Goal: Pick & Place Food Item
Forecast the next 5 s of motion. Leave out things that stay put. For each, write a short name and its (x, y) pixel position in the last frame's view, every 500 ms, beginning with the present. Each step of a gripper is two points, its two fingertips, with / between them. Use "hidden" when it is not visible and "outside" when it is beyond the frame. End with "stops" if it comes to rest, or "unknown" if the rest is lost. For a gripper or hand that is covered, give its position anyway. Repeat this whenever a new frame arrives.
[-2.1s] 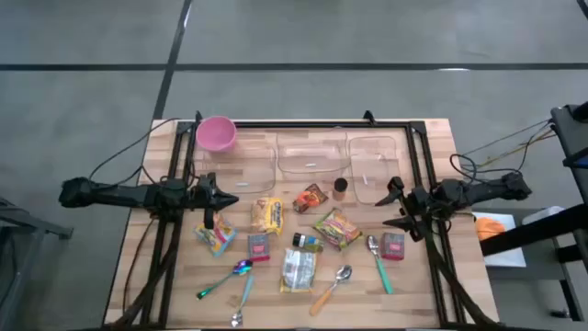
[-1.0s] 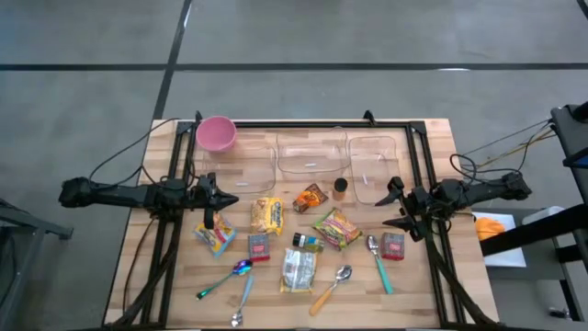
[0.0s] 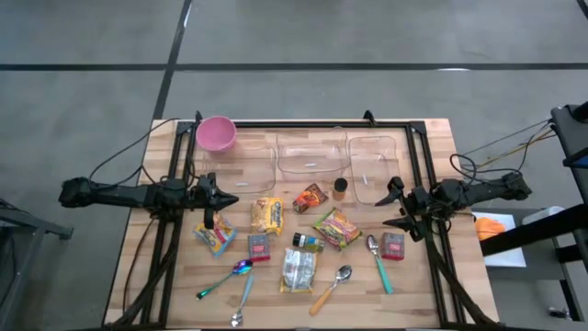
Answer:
robot's left gripper: (239, 200)/(239, 201) (239, 199)/(239, 200) (231, 176)/(231, 177) (225, 153)/(225, 154) (221, 149)/(221, 150) (224, 156)/(224, 156) (224, 157)/(224, 158) (224, 161)/(225, 161) stops
robot's right gripper: (382, 223)/(374, 206) (381, 223)/(374, 206) (387, 194)/(380, 182) (409, 207)/(396, 192) (390, 196)/(383, 180) (352, 196)/(350, 179) (333, 187)/(340, 172) (335, 192)/(344, 180) (334, 187)/(345, 176) (338, 185)/(350, 176) (335, 190)/(345, 179)

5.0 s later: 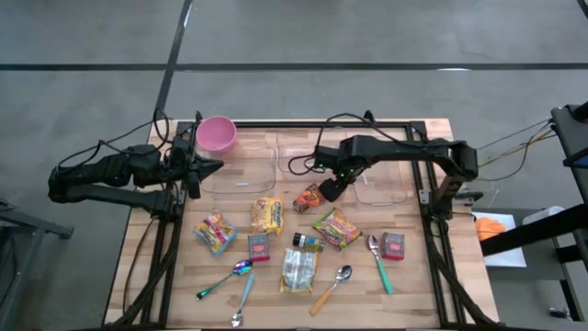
orange spice jar with black lid: (340, 189) (340, 189) hidden hidden hidden hidden hidden hidden hidden hidden (376, 155)
robot's right gripper: (335, 190)/(345, 179) (335, 191)/(346, 181) (339, 190)/(346, 182) (336, 191)/(343, 183) (351, 180)/(359, 173) (371, 155)/(378, 147) (377, 149)/(385, 143) (376, 154)/(383, 147) (376, 155)/(384, 148) (374, 158)/(385, 148) (378, 151)/(392, 144)

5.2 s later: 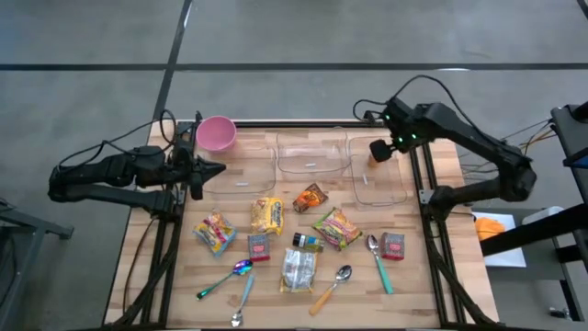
green and pink snack bag: (338, 229) (338, 229) (338, 229) (338, 229) (338, 229) (338, 229) (339, 229) (337, 228) (336, 228) (332, 185) (329, 149)
robot's left gripper: (227, 167)/(227, 168) (232, 168)/(233, 169) (233, 169)/(233, 170) (233, 175)/(233, 176) (232, 182)/(232, 183) stops
robot's right gripper: (381, 156)/(396, 150) (370, 192)/(384, 184) (358, 236)/(361, 221) (344, 255)/(345, 242) (344, 259)/(344, 239) (343, 251)/(343, 237) (343, 248)/(343, 247) (339, 248)/(339, 248) (338, 224)/(338, 224) (341, 170)/(341, 170) (328, 138)/(328, 138)

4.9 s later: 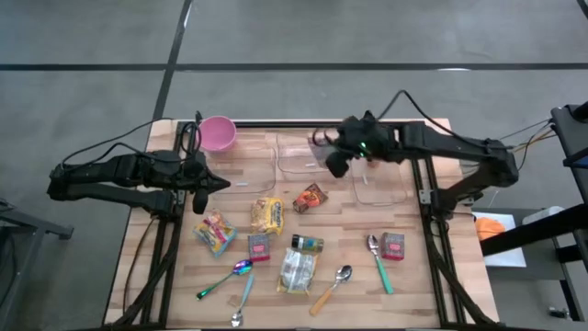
green and pink snack bag: (329, 151) (327, 141) (329, 139) (330, 142) (330, 149) (331, 154) (331, 157) (331, 160) stops
robot's right gripper: (331, 142)/(331, 142) (325, 132)/(325, 132) (326, 132)/(326, 132) (328, 135)/(328, 135) (326, 145)/(326, 145) (324, 155)/(324, 155) (326, 161)/(326, 161) (324, 166)/(324, 166) (325, 170)/(325, 170) (323, 172)/(327, 164) (319, 166)/(325, 156)

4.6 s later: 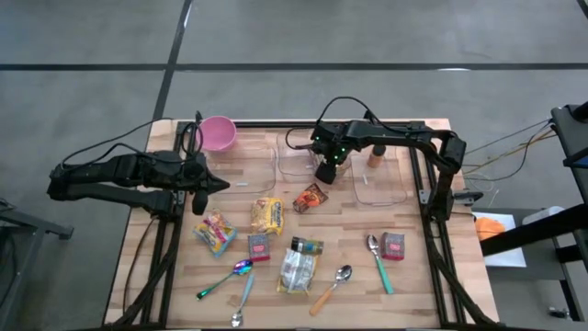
robot's left gripper: (230, 185)/(230, 186) (230, 194)/(230, 195) (226, 208)/(226, 209) (225, 224)/(225, 229) (232, 245)/(232, 255) (226, 264)/(228, 274) (231, 268)/(232, 278) (233, 271)/(235, 281) (231, 267)/(233, 276) (230, 270)/(231, 271) (230, 271)/(230, 272)
robot's right gripper: (323, 172)/(328, 163) (317, 162)/(323, 153) (312, 154)/(317, 144) (337, 163)/(342, 154) (350, 174)/(355, 165) (358, 168)/(362, 159) stops

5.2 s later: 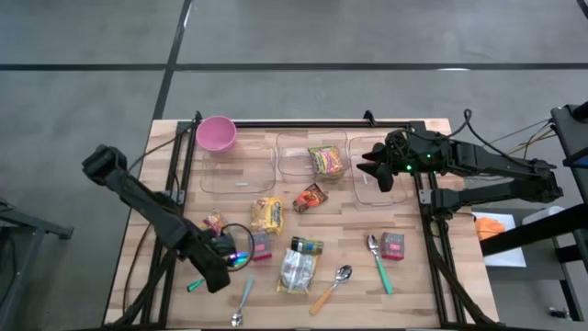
iridescent spoon: (220, 270) (227, 240) (232, 206) (236, 171) (237, 155) (236, 161) (235, 169) (232, 174) (229, 178) (227, 180) (229, 184)
robot's left gripper: (226, 266)/(227, 267) (231, 235)/(232, 236) (241, 186)/(241, 187) (241, 156)/(241, 157) (244, 152)/(244, 153) (243, 158)/(243, 159) (242, 172)/(242, 173) (238, 177)/(238, 178) (238, 176)/(238, 177) (235, 180)/(235, 181) (234, 179)/(236, 182)

